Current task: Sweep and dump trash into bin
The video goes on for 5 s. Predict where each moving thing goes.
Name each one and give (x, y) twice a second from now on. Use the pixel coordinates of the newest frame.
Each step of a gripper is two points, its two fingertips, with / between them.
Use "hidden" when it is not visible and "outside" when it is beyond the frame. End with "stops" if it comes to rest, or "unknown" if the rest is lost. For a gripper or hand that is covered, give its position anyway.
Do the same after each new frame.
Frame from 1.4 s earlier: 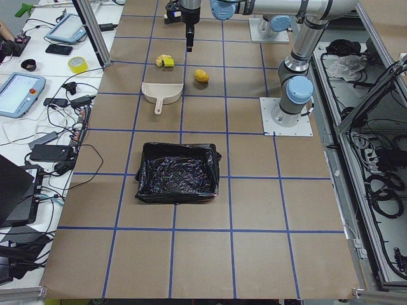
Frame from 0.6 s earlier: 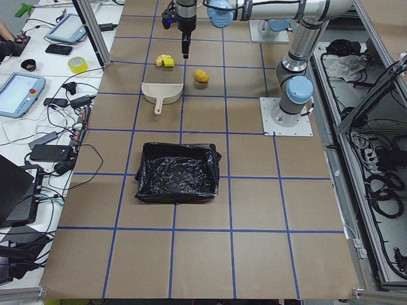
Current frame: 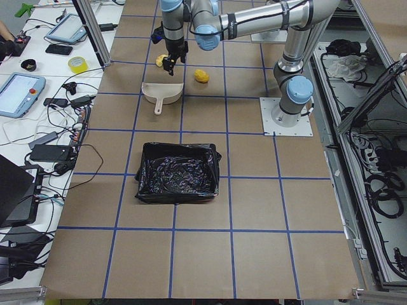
hand brush with black bristles: hidden hidden hidden (180, 15) (180, 15) (180, 15) (180, 15) (179, 14) (178, 10) (177, 17) (177, 29)
robot's left gripper: (171, 76)/(182, 65) (153, 88)/(169, 83) (145, 95)/(163, 95) (147, 102)/(164, 101) (151, 104)/(167, 102) (152, 106)/(168, 104) (154, 107)/(168, 105) (158, 106)/(164, 106) stops
robot's right gripper: outside outside (194, 3)/outside (195, 9)/(189, 3) (196, 13)/(190, 7) (194, 15)/(190, 10) (194, 14)/(191, 10) (193, 13)/(192, 11) (193, 10)/(192, 8) (189, 15)/(189, 13) (190, 30)/(190, 28)

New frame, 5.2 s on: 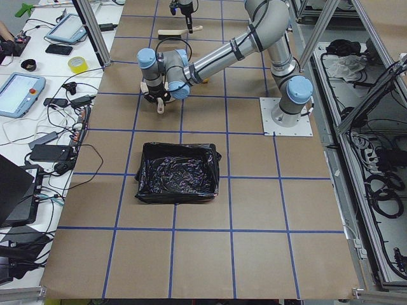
beige dustpan: (161, 93) (162, 93) (163, 93) (163, 93) (163, 93) (163, 93) (163, 93) (168, 102) (175, 110) (186, 108) (197, 107)
hand brush with black bristles: (177, 33) (178, 42) (179, 51) (179, 62) (180, 74) (181, 86) (178, 71) (179, 59) (183, 52) (195, 58) (207, 65)
yellow sponge: hidden hidden hidden hidden hidden (167, 91) (167, 91) (172, 98) (177, 105) hidden hidden
pale curved food slice: hidden hidden hidden hidden hidden (151, 88) (151, 88) hidden hidden hidden (189, 100)
orange-yellow food lump: (202, 76) (202, 76) (202, 76) (203, 80) (206, 85) (208, 90) (207, 89) hidden hidden hidden (208, 88)
robot's left gripper: (159, 105)/(165, 105) (160, 105)/(165, 104) (160, 104)/(166, 104) (160, 104)/(166, 104) (160, 104)/(166, 104) (160, 104)/(166, 104) (159, 104)/(165, 103) (159, 112)/(165, 112) (172, 121)/(178, 121) (190, 122)/(196, 121) (199, 119)/(205, 118)
robot's right gripper: (191, 34)/(191, 32) (192, 45)/(191, 42) (190, 54)/(190, 51) (189, 66)/(189, 63) (189, 81)/(190, 78) (192, 89)/(193, 87) (193, 77)/(193, 74) (190, 56)/(191, 53) (198, 56)/(199, 53) (213, 64)/(214, 61) (225, 75)/(226, 72)

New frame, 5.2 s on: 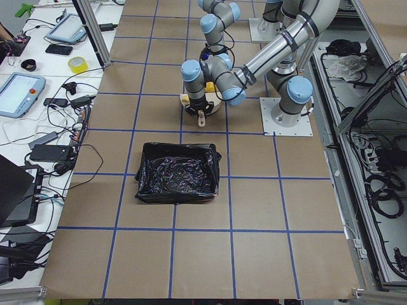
beige dustpan: (201, 106) (201, 106) (201, 107) (200, 107) (197, 107) (190, 110) (181, 116) (180, 132) (182, 149) (183, 166) (177, 154)
hand brush with black bristles: (211, 67) (211, 72) (212, 77) (211, 76) (209, 66) (200, 47) (185, 19) (181, 13) (179, 11) stops
yellow sponge: hidden hidden hidden hidden hidden hidden (176, 112) (177, 127) (178, 144) (180, 161) (175, 168)
pale curved food slice: (189, 100) (189, 100) (189, 100) (188, 100) (185, 100) (177, 104) (164, 112) (167, 129) (173, 148) (179, 167) (180, 169)
orange-yellow food lump: (208, 88) hidden hidden hidden hidden hidden (167, 114) (166, 126) (164, 140) (162, 154) (160, 159)
robot's left gripper: (199, 118)/(205, 117) (200, 119)/(206, 118) (200, 120)/(206, 119) (199, 119)/(205, 119) (197, 120)/(203, 119) (190, 120)/(197, 120) (185, 132)/(192, 130) (198, 162)/(205, 158) (204, 191)/(213, 187) (182, 182)/(191, 180) (177, 171)/(186, 169)
robot's right gripper: (228, 78)/(229, 75) (235, 83)/(235, 80) (231, 88)/(232, 85) (228, 89)/(230, 87) (226, 83)/(227, 80) (214, 57)/(215, 54) (201, 24)/(202, 21) (193, 9)/(193, 6) (190, 8)/(190, 5) (190, 10)/(190, 7) (190, 13)/(190, 11)

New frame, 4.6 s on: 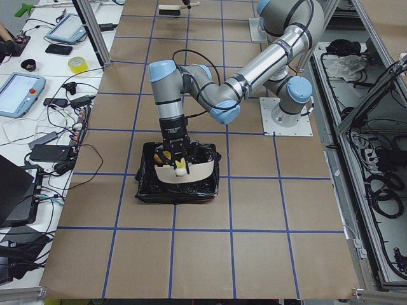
beige dustpan: (183, 169) (176, 150) (169, 132) (161, 113) (156, 102) (150, 92) (153, 94) (156, 96) stops
yellow sponge: (180, 164) (174, 169) (168, 173) (163, 178) stops
orange-yellow food lump: (162, 156) (159, 160) (156, 163) (153, 166) stops
robot's left gripper: (179, 176)/(189, 174) (175, 169)/(184, 167) (159, 149)/(169, 150) (152, 129)/(160, 131) (146, 112)/(153, 113) (146, 105)/(153, 105) (150, 110)/(156, 110) (151, 110)/(158, 111) (145, 107)/(162, 107) (150, 88)/(168, 85) (163, 59)/(179, 53)
robot's right gripper: (190, 10)/(190, 8) (190, 14)/(190, 11) (189, 15)/(189, 13) (190, 16)/(190, 13) (190, 16)/(190, 14) (189, 18)/(190, 12) (189, 15)/(189, 8) outside outside outside outside

